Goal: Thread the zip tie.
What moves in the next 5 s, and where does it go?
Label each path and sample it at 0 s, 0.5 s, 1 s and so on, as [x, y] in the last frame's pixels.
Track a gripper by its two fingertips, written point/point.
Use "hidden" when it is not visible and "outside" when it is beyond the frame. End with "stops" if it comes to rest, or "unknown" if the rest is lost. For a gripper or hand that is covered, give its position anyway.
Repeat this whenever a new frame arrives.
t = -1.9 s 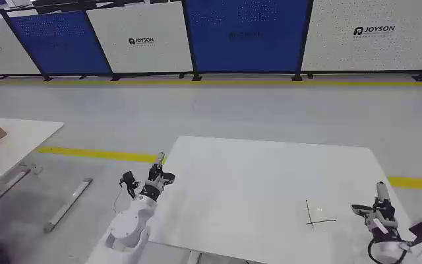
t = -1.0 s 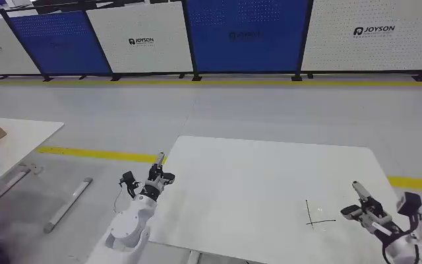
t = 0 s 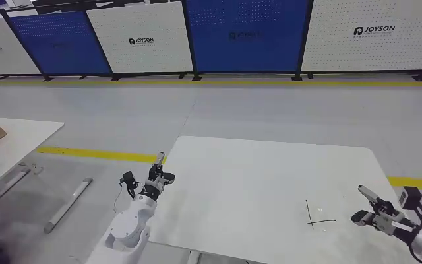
robot's right gripper: [360, 186]/[353, 215] [357, 187]/[352, 217] [354, 196]/[355, 222] [343, 195]/[348, 221] [330, 206]/[340, 229] [332, 204]/[338, 226] [328, 210]/[334, 225] [329, 215]/[332, 223] [329, 218]/[330, 219] [338, 215]/[338, 215] [338, 216]/[338, 216]

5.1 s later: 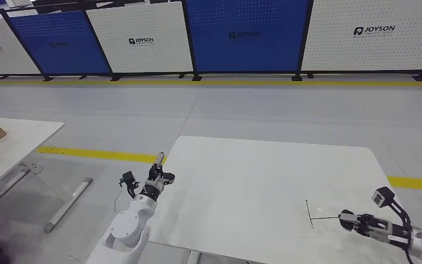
black zip tie: [326, 218] [318, 216] [312, 214] [307, 206] [303, 201] [303, 200] [294, 200] [284, 202] [278, 197] [276, 195] [274, 197]
robot's left gripper: [169, 173]/[161, 151] [169, 173]/[161, 151] [169, 173]/[161, 151] [209, 177]/[210, 160] [215, 179]/[218, 165] [239, 205]/[250, 194] [250, 208]/[254, 189] [252, 208]/[257, 190] [265, 214]/[271, 194] [268, 204]/[275, 188] [268, 204]/[275, 188]
robot's right gripper: [338, 216]/[338, 216] [331, 214]/[331, 214] [325, 213]/[325, 213] [316, 202]/[316, 203] [316, 203]/[316, 203] [316, 203]/[316, 203] [298, 204]/[298, 205] [292, 199]/[292, 199] [285, 196]/[285, 196] [285, 196]/[285, 196] [282, 199]/[282, 200]

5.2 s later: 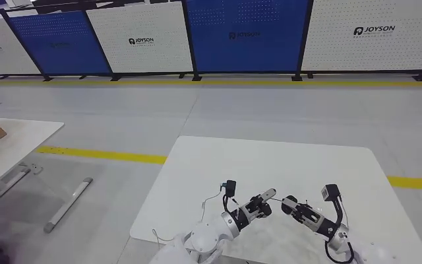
black zip tie: [272, 199] [272, 199] [272, 199] [272, 198] [270, 197] [267, 194] [262, 191] [256, 188] [256, 190] [260, 193] [258, 197]
robot's left gripper: [268, 204]/[275, 188] [270, 202]/[276, 187] [276, 199]/[279, 193] [277, 198]/[278, 196] [277, 198]/[277, 198] [272, 194]/[272, 193] [266, 193]/[266, 193] [259, 184]/[259, 183] [260, 189]/[260, 189] [264, 191]/[264, 191] [267, 199]/[267, 199]
robot's right gripper: [282, 199]/[282, 200] [282, 199]/[282, 200] [282, 199]/[282, 200] [282, 199]/[282, 200] [282, 199]/[282, 200] [301, 195]/[294, 204] [315, 196]/[302, 209] stops

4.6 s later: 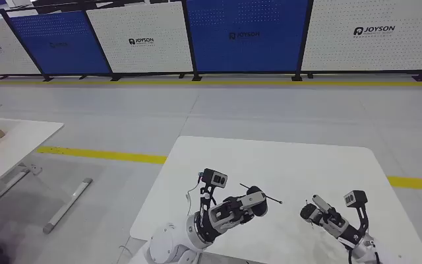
black zip tie: [261, 193] [257, 198] [255, 198] [256, 196] [264, 205] [259, 199] [259, 208] [263, 203] [264, 205] stops
robot's left gripper: [265, 192]/[265, 192] [264, 199]/[264, 198] [259, 196]/[259, 195] [259, 195]/[259, 195] [269, 205]/[268, 205] [264, 200]/[264, 200] [265, 209]/[265, 209] [269, 201]/[269, 201] [267, 205]/[267, 205] stops
robot's right gripper: [315, 196]/[302, 209] [315, 196]/[302, 209] [315, 196]/[302, 209] [315, 196]/[302, 209] [315, 196]/[302, 209] [315, 196]/[302, 209] [315, 196]/[302, 209] [315, 196]/[302, 209] [315, 196]/[302, 209] [316, 193]/[312, 200] [311, 190]/[328, 196]

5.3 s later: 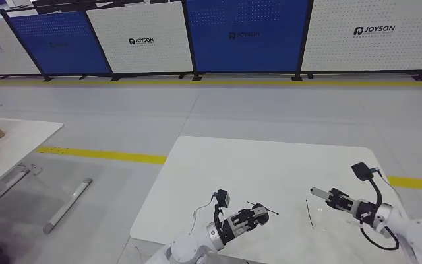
black zip tie: [309, 214] [309, 214] [309, 214] [309, 214] [309, 214] [309, 214] [309, 214] [309, 214] [307, 213] [310, 206] [313, 199]
robot's right gripper: [311, 190]/[327, 196] [300, 207]/[325, 195] [298, 208]/[323, 197] [294, 213]/[320, 204] [291, 210]/[320, 205] [298, 210]/[316, 209] [301, 214]/[317, 215] [299, 214]/[314, 214] [306, 214]/[306, 214] [307, 210]/[307, 210] [315, 202]/[315, 202]

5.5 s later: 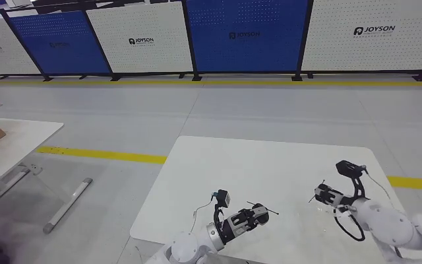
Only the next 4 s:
black zip tie: [263, 207] [263, 205] [265, 200] [268, 199] [268, 199] [268, 199] [269, 196] [273, 192] [274, 199]
black zip tie: [316, 191] [325, 185] [324, 185] [324, 188] [326, 196] [332, 201] [338, 204] stops
robot's left gripper: [268, 207]/[268, 207] [268, 207]/[268, 207] [273, 199]/[273, 199] [273, 198]/[273, 198] [273, 198]/[273, 198] [273, 198]/[273, 198] [273, 198]/[273, 198] [282, 190]/[282, 190] [280, 200]/[280, 200]
robot's right gripper: [315, 190]/[315, 190] [322, 183]/[322, 183] [322, 183]/[322, 183] [324, 180]/[325, 180] [324, 197]/[324, 197] [328, 195]/[328, 196] [337, 201]/[337, 201] stops

